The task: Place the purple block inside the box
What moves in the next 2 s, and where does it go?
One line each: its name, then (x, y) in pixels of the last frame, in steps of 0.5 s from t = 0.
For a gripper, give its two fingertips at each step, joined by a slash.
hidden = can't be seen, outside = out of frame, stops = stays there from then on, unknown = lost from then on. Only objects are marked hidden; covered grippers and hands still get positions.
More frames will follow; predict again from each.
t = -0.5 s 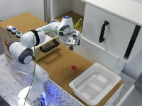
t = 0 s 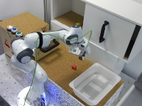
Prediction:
purple block: (82, 58) (90, 68) (98, 78) (102, 83) (103, 85)
gripper: (83, 55)/(80, 55) (93, 68)/(90, 67) (98, 76)/(95, 75) (100, 80)/(97, 79) (101, 80)/(97, 78)

